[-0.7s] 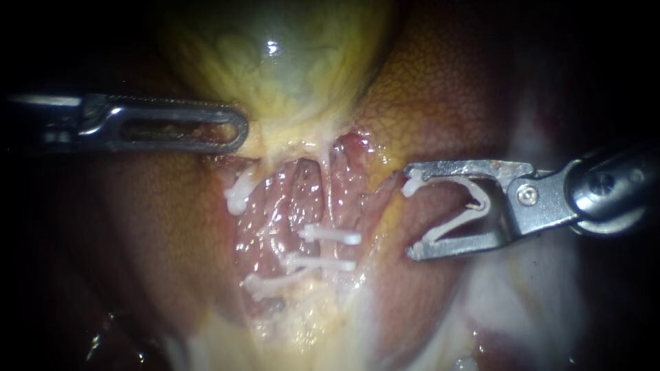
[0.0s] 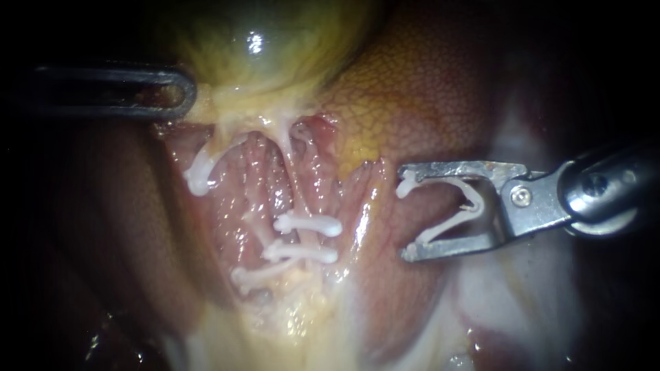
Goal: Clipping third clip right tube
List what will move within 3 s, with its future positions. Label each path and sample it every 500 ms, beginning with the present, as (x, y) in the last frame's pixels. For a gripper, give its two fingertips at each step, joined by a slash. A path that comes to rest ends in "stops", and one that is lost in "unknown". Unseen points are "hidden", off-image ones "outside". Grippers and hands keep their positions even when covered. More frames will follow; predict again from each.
white surgical clip: (443, 212) (398, 194) (353, 178) (319, 174) (298, 166) (294, 163) (291, 161)
left gripper: (197, 94)/(193, 90) (200, 100)/(196, 95) (205, 107)/(201, 100) stops
right gripper: (398, 170)/(401, 255) (357, 162)/(350, 234) (320, 149)/(303, 211) (283, 150)/(273, 204) (254, 148)/(256, 189) (246, 150)/(245, 177) (239, 151)/(237, 167)

